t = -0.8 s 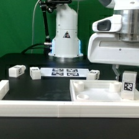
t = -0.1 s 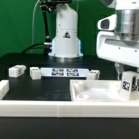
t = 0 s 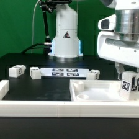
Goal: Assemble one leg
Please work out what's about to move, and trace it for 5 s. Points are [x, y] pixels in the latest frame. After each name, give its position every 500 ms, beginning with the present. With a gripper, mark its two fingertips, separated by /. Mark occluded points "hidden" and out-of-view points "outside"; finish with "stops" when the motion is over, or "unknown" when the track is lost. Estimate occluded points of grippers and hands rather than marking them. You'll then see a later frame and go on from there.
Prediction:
gripper: [125, 81]/[134, 84] [120, 80]/[138, 86] [118, 81]/outside [117, 82]/outside [118, 84]/outside [124, 83]/[135, 82] [124, 83]/[136, 83] [124, 82]/[136, 84] [125, 82]/[135, 84] [126, 81]/[133, 85] [121, 80]/outside

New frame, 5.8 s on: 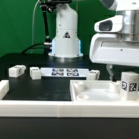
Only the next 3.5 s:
white table leg with tags: [129, 86] [129, 86] [129, 86] [129, 86] [128, 86] [127, 86] [124, 86] [122, 86]
white square tabletop: [106, 93] [106, 93] [106, 93] [105, 92] [105, 92] [104, 92] [102, 91] [101, 91]
gripper: [117, 82]/outside [116, 83]/outside [118, 84]/outside [122, 84]/[136, 83] [123, 84]/[133, 83] [122, 84]/[134, 84] [119, 83]/[131, 84] [113, 82]/[131, 85]

